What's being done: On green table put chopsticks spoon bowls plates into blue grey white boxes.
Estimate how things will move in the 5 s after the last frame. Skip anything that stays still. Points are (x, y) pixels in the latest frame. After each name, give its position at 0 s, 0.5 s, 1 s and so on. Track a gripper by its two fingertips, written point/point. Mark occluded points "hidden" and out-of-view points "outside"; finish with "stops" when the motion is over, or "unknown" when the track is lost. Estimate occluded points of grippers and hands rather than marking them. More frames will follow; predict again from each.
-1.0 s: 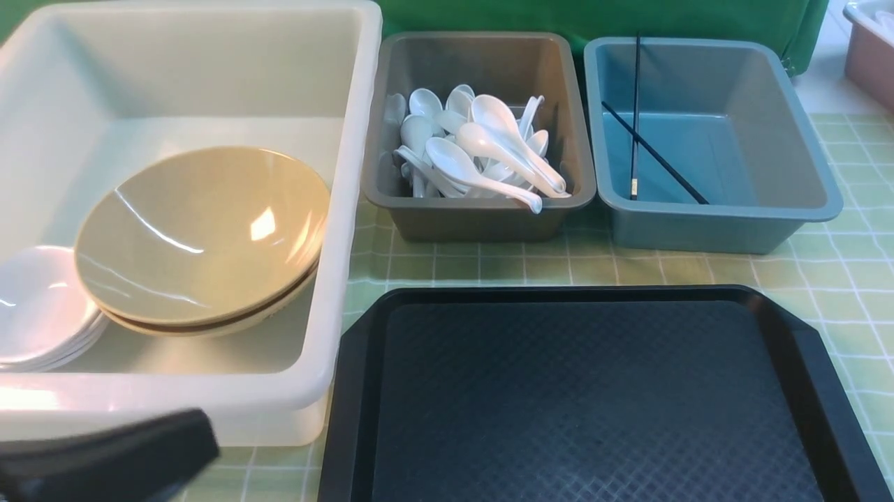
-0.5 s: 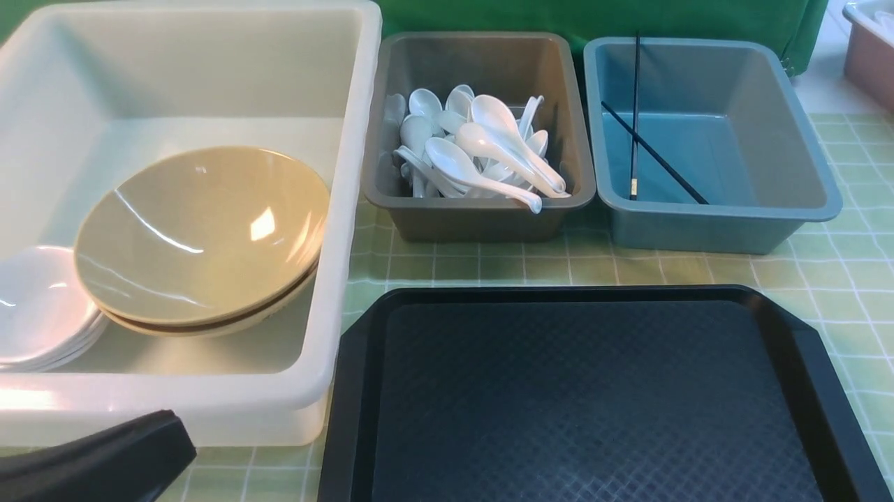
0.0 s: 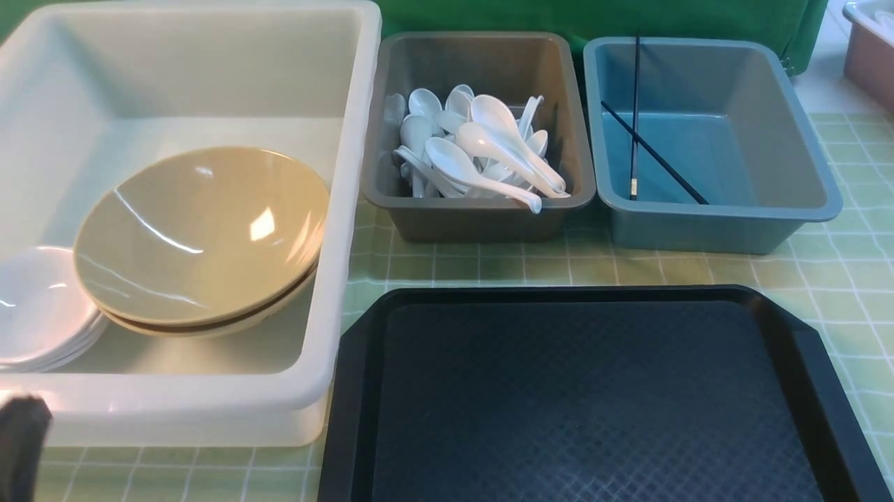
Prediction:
robot's left gripper: (29, 403)/(29, 403) (70, 450)/(70, 450) stops

